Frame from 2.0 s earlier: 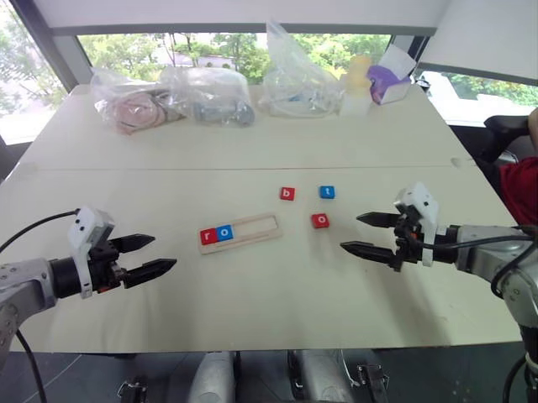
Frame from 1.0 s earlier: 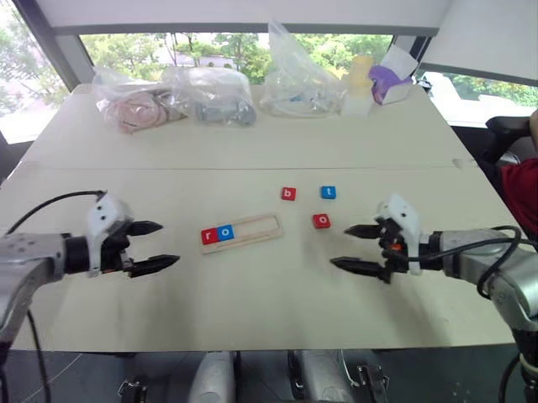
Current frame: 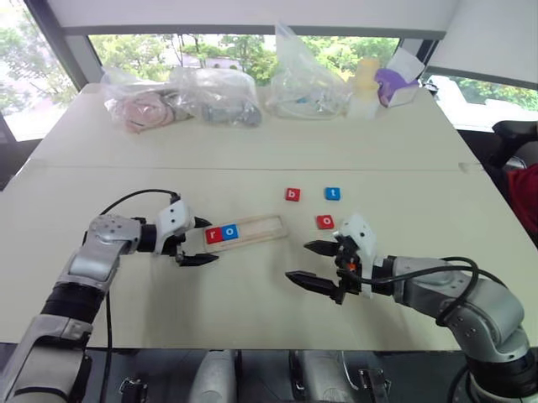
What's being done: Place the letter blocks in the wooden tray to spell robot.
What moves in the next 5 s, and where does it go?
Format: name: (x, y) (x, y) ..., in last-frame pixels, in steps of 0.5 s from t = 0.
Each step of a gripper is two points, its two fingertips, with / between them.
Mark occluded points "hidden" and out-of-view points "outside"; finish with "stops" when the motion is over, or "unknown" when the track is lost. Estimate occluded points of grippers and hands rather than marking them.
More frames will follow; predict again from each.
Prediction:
wooden tray: (245, 233) (255, 236) (265, 239) (264, 239) (260, 238) stops
red letter r block: (214, 235) (224, 236) (234, 234) (233, 234) (229, 235) stops
blue letter o block: (230, 232) (240, 234) (250, 235) (249, 235) (246, 235) stops
red letter b block: (293, 195) (293, 195) (292, 195) (291, 195) (287, 194) (285, 193) (292, 189) (327, 170) (373, 229) (362, 243) (361, 243)
left gripper: (213, 224)/(219, 257) (223, 225)/(226, 253) (235, 222)/(232, 252) (232, 220)/(228, 252) (195, 187)/(202, 221) (189, 163)/(210, 193) (191, 176)/(213, 204) (224, 186)/(242, 217) (252, 196)/(266, 231) (249, 197)/(261, 231) (241, 230)/(244, 274)
right gripper: (303, 245)/(285, 274) (318, 242)/(297, 268) (335, 240)/(313, 262) (337, 236)/(313, 255) (318, 190)/(291, 196) (300, 189)/(276, 192) (301, 185)/(279, 186) (333, 167)/(313, 170) (378, 225)/(356, 227) (374, 233)/(343, 230) (394, 207)/(368, 229)

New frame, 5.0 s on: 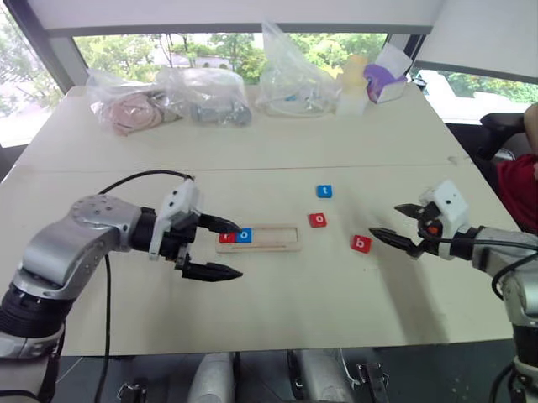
red letter b block: (361, 243) (361, 243) (351, 237) (351, 237) (354, 238) (342, 231) (308, 218) (270, 223) (264, 231) (263, 233) (261, 234)
left gripper: (241, 230)/(244, 274) (245, 228)/(247, 271) (238, 228)/(240, 267) (235, 228)/(237, 267) (227, 231)/(231, 269) (215, 232)/(221, 269) (193, 233)/(200, 267) (181, 234)/(191, 269) (181, 235)/(193, 269) (181, 233)/(193, 268) (186, 230)/(200, 264)
right gripper: (394, 207)/(368, 229) (379, 225)/(364, 245) (362, 243)/(359, 245) (371, 228)/(359, 259) (348, 222)/(344, 253) (341, 221)/(338, 239) (311, 210)/(305, 227) (270, 215)/(267, 232) (265, 221)/(261, 241) (261, 217)/(257, 245) (272, 203)/(265, 233)

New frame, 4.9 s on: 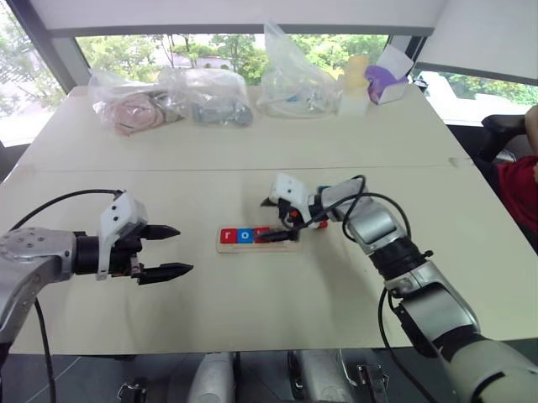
red letter o block: (319, 221) (316, 220) (318, 221) (326, 219) (349, 236) (355, 242) (357, 244) (357, 247) (349, 249) (311, 231) (289, 230)
left gripper: (181, 233)/(194, 267) (209, 219)/(222, 253) (223, 208)/(236, 242) (227, 208)/(241, 241) (257, 223)/(266, 263) (264, 232)/(271, 275) (264, 239)/(270, 283) (251, 241)/(258, 283) (234, 236)/(242, 275) (215, 234)/(222, 271) (211, 236)/(219, 273)
right gripper: (260, 205)/(256, 237) (323, 196)/(301, 216) (329, 205)/(309, 219) (329, 208)/(317, 219) (355, 230)/(340, 236) (365, 230)/(350, 244) (368, 223)/(356, 248) (360, 232)/(353, 261) (352, 240)/(348, 260) (316, 223)/(312, 241) (293, 221)/(291, 240)

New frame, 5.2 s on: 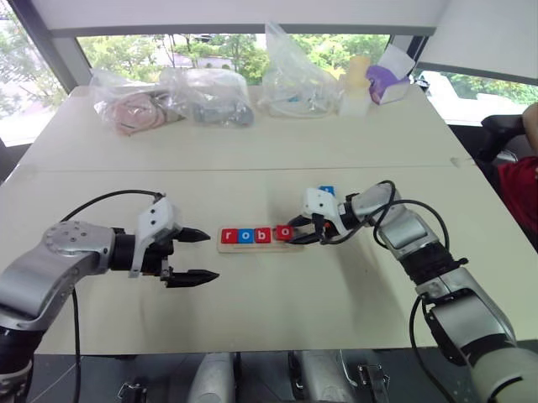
blue letter t block: (327, 192) (327, 192) (328, 192) (329, 192) (324, 191) (329, 193) (338, 209) (341, 239) (343, 241) (341, 241) (337, 240)
left gripper: (211, 238)/(220, 275) (213, 234)/(223, 270) (215, 230)/(226, 265) (217, 225)/(229, 260) (226, 185)/(244, 216) (228, 177)/(246, 209) (240, 193)/(254, 228) (265, 219)/(271, 259) (254, 230)/(256, 273) (243, 238)/(242, 283) (232, 239)/(233, 282)
right gripper: (288, 223)/(286, 242) (294, 210)/(288, 231) (305, 193)/(292, 216) (315, 175)/(297, 201) (325, 184)/(310, 199) (328, 183)/(317, 200) (339, 200)/(327, 214) (350, 234)/(325, 238) (353, 225)/(337, 245) (350, 224)/(346, 251) (343, 232)/(340, 249)

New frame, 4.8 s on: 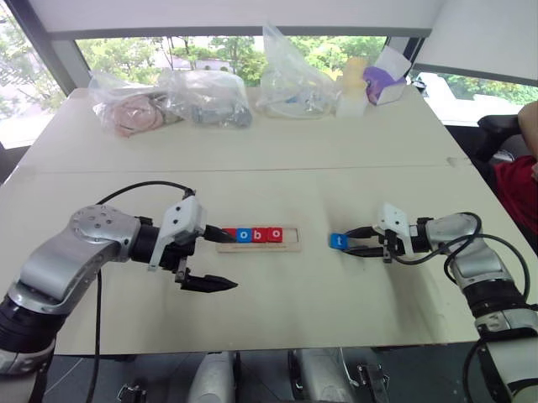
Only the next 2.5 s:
blue letter t block: (339, 241) (335, 238) (298, 228) (294, 235) stops
left gripper: (237, 240)/(238, 285) (224, 237)/(226, 278) (216, 235)/(221, 274) stops
right gripper: (345, 233)/(342, 250) (340, 230)/(338, 247) (303, 220)/(301, 238) (299, 226)/(297, 244) (293, 223)/(292, 243) (288, 214)/(288, 246)

